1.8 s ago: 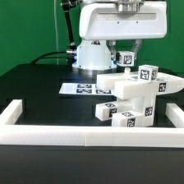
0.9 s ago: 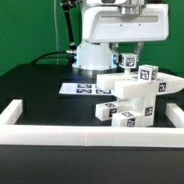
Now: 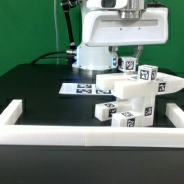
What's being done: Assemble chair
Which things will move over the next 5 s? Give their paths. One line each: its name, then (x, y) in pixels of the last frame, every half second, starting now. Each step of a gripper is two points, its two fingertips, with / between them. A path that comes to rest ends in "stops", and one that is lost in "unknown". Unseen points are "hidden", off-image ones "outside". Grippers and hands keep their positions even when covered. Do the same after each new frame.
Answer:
gripper: (120, 65)/(131, 64) (120, 65)/(131, 64) (120, 65)/(131, 64) (120, 65)/(132, 65) (120, 64)/(132, 65) (123, 64)/(133, 65) (121, 64)/(136, 66) (115, 64)/(141, 65) (114, 65)/(142, 64) (112, 66)/(137, 63) (117, 65)/(132, 64)

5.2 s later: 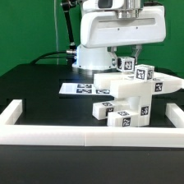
gripper: (119, 65)/(130, 64) (119, 65)/(130, 64) (119, 65)/(131, 65) (120, 65)/(131, 65) (121, 64)/(131, 65) (114, 65)/(140, 65) (113, 66)/(140, 65) (113, 66)/(137, 64) (118, 66)/(131, 64) stops

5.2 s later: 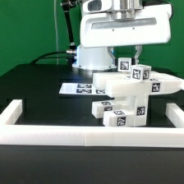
white cube chair nut with markers: (125, 65) (125, 65) (125, 65) (126, 65) (126, 65) (126, 65) (126, 65) (126, 65) (127, 65) (128, 65) (129, 66)
gripper: (119, 65)/(131, 65) (121, 65)/(132, 65) (118, 65)/(135, 65) (112, 67)/(139, 66) (112, 67)/(139, 65) (114, 67)/(137, 65) (118, 67)/(131, 66) (119, 67)/(129, 66) (118, 67)/(130, 67) (123, 67)/(134, 67) (120, 67)/(138, 67)

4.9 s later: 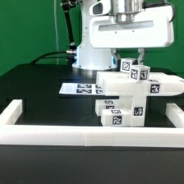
gripper: (123, 67)/(136, 67) (117, 67)/(144, 66) (117, 68)/(143, 66) (118, 68)/(140, 66) (120, 68)/(136, 66) (124, 68)/(133, 67) (123, 68)/(135, 67) (124, 68)/(135, 68) (125, 68)/(136, 68) (117, 68)/(144, 67) (117, 69)/(145, 67)

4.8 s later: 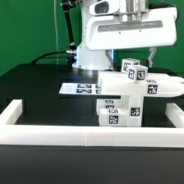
gripper: (117, 68)/(145, 67) (119, 68)/(143, 66) (120, 68)/(138, 66) (125, 68)/(133, 67) (124, 68)/(134, 67) (124, 67)/(136, 67) (126, 67)/(137, 67) (127, 68)/(138, 68) (122, 68)/(149, 68) (122, 69)/(148, 67) (123, 68)/(145, 66)

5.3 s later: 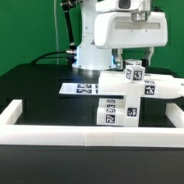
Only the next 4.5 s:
gripper: (123, 68)/(143, 66) (127, 69)/(136, 68) (125, 69)/(137, 68) (125, 69)/(138, 68) (127, 69)/(138, 69) (124, 68)/(150, 68) (124, 69)/(150, 67) (122, 69)/(144, 67) (125, 69)/(140, 67) (129, 69)/(137, 67)

